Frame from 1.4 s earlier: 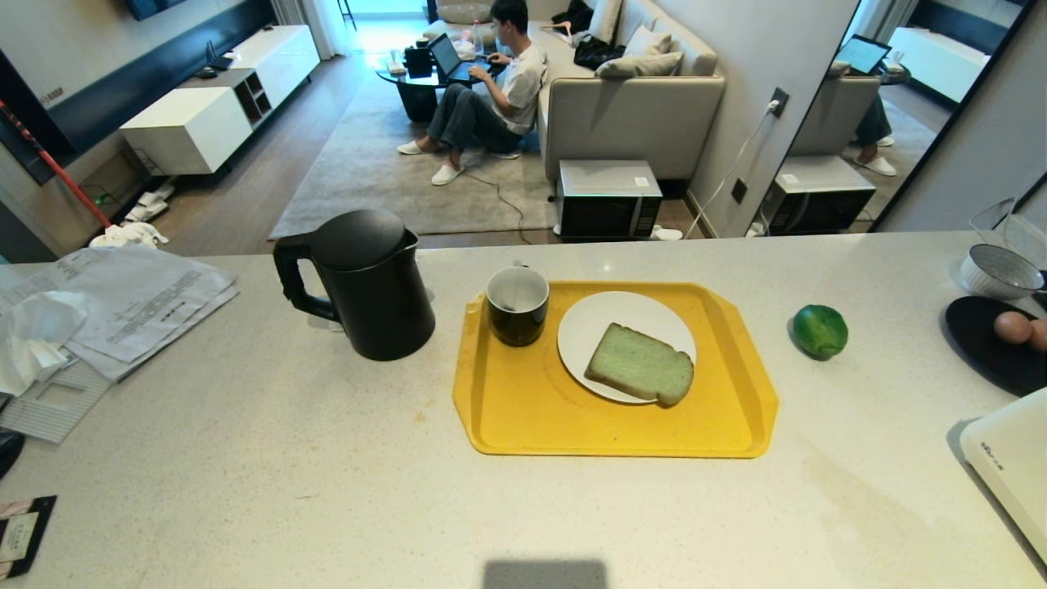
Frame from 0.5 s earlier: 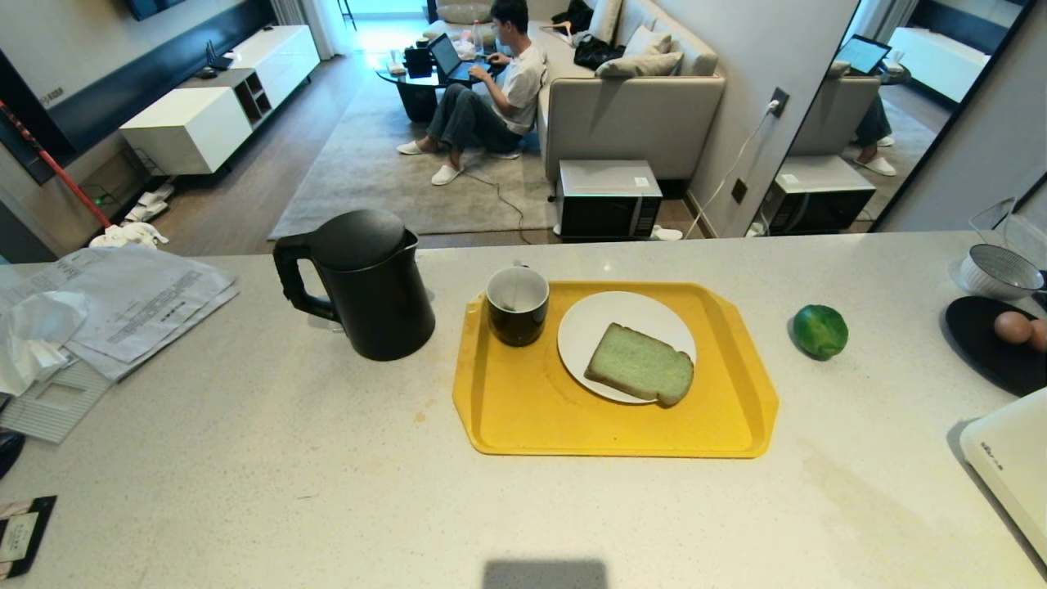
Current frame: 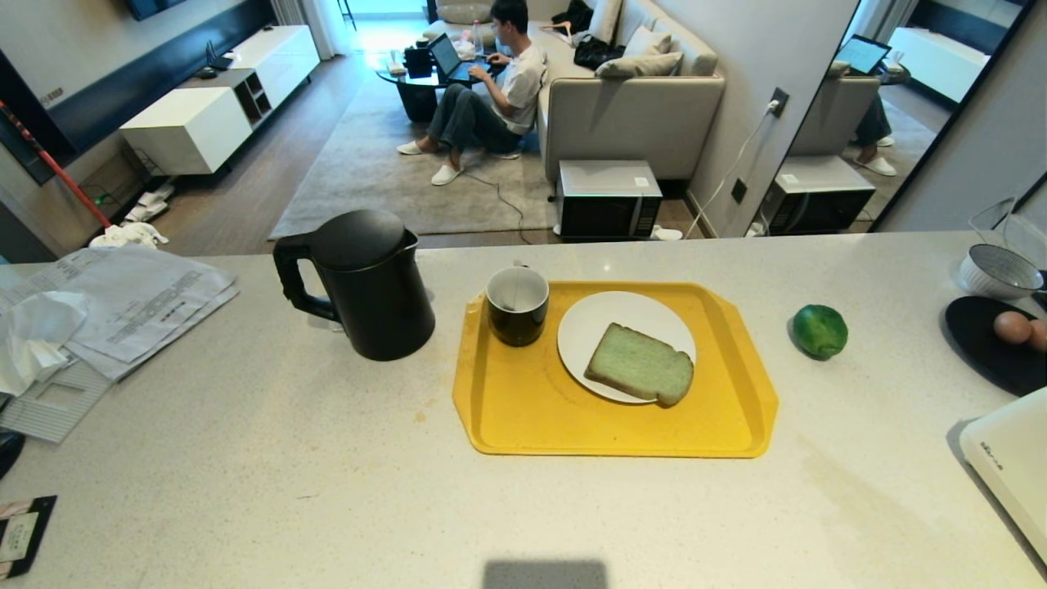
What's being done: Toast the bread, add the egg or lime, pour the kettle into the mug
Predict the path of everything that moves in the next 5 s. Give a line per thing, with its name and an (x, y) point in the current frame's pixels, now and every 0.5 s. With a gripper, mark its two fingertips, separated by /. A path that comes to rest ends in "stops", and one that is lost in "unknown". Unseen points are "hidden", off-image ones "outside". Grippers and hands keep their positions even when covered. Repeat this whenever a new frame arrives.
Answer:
robot's right gripper: outside outside (896, 399)/(896, 400) (850, 407)/(863, 424) (771, 389)/(809, 431) (737, 409)/(788, 458) (699, 405)/(753, 458) (668, 401)/(719, 458) (650, 375)/(695, 434) (636, 372)/(679, 428) (633, 358)/(674, 415)

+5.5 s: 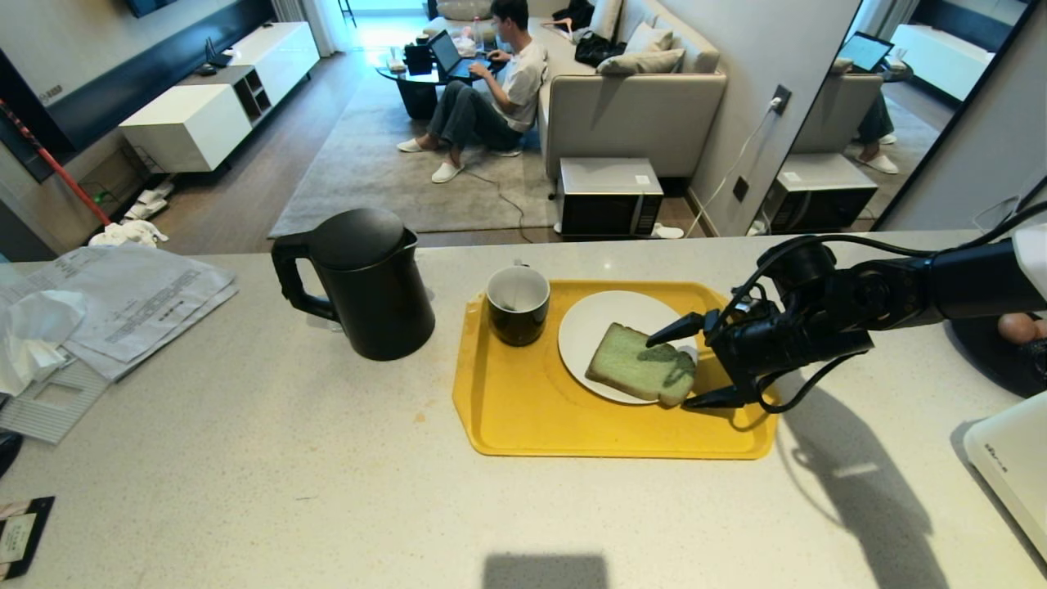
green bread slice: (640, 363) (640, 363) (630, 356) (643, 355) (705, 346) (781, 329) (858, 306) (942, 321) (994, 316) (998, 318) (997, 328)
robot's right gripper: (631, 354)/(671, 412) (635, 362)/(668, 410) (651, 388)/(652, 390) (664, 381)/(665, 383) (709, 351)/(710, 352) (804, 344)/(806, 344) (903, 340)/(905, 340) (1027, 358)/(1028, 357) outside outside outside

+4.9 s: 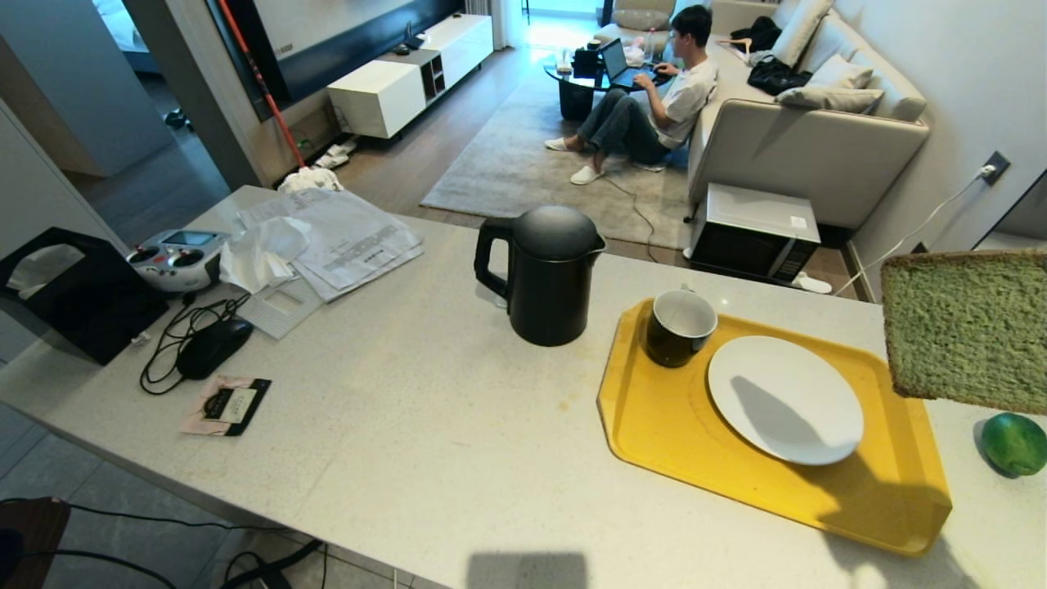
green bread slice: (995, 330) (1010, 315) (1017, 310) (1024, 306) (1023, 299) (1034, 291) (1035, 280) (1027, 296) (1027, 304) (1014, 303) (965, 296)

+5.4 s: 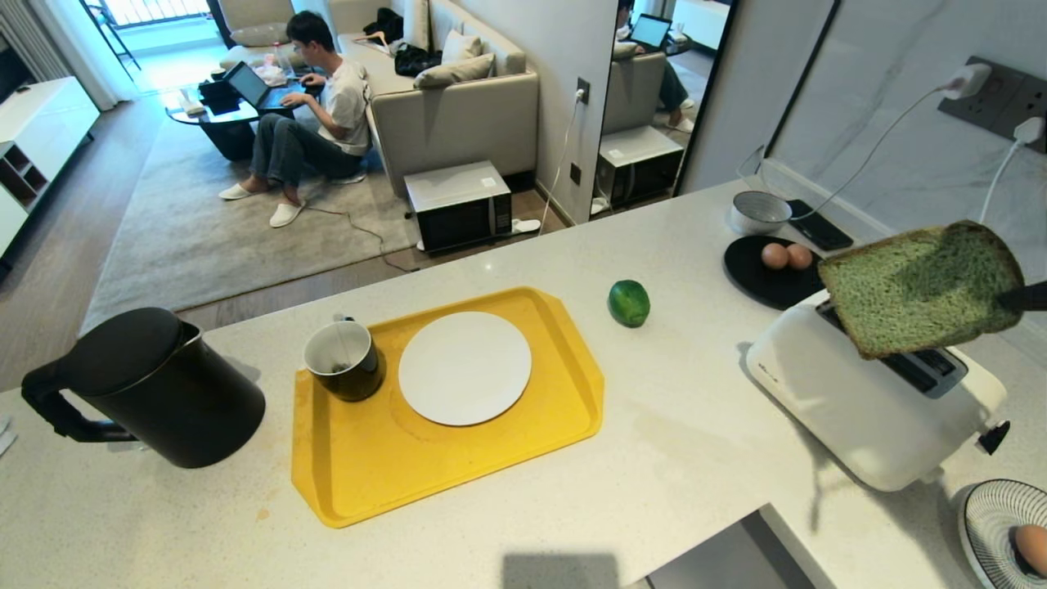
green bread slice: (926, 290) (945, 276) (961, 267) (953, 292) (952, 312) (945, 318) (919, 322) (899, 325) stops
robot's right gripper: (987, 314)/(989, 314) (995, 273)/(997, 272) (1006, 285)/(1008, 285) (996, 314)/(998, 313) (1002, 328)/(1003, 328) (996, 332)/(997, 332) (976, 334)/(978, 333) (948, 347)/(1001, 324) (953, 354)/(1025, 327) (1007, 391)/(1009, 391) (992, 419)/(994, 419)

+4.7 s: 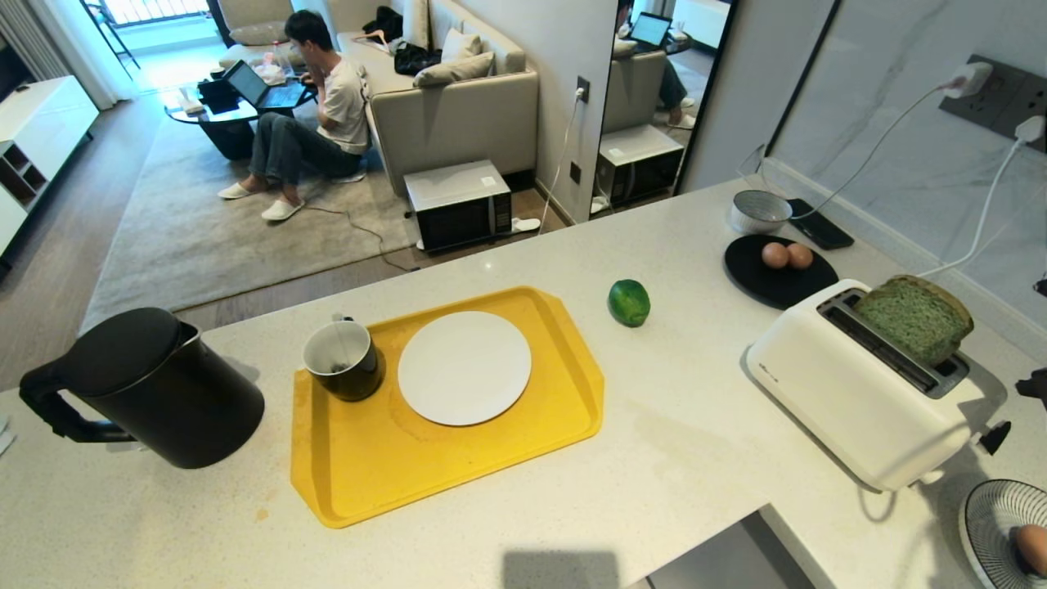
green bread slice: (905, 329) (905, 329) (901, 332) (892, 341) (886, 346) stops
black toaster lever: (993, 437) (993, 438) (988, 441) (975, 450) (966, 455) stops
robot's right gripper: (1000, 402)/(1002, 401) (988, 430)/(990, 430) (975, 442)/(976, 442) (959, 450)/(960, 449) (950, 461)/(952, 461) stops

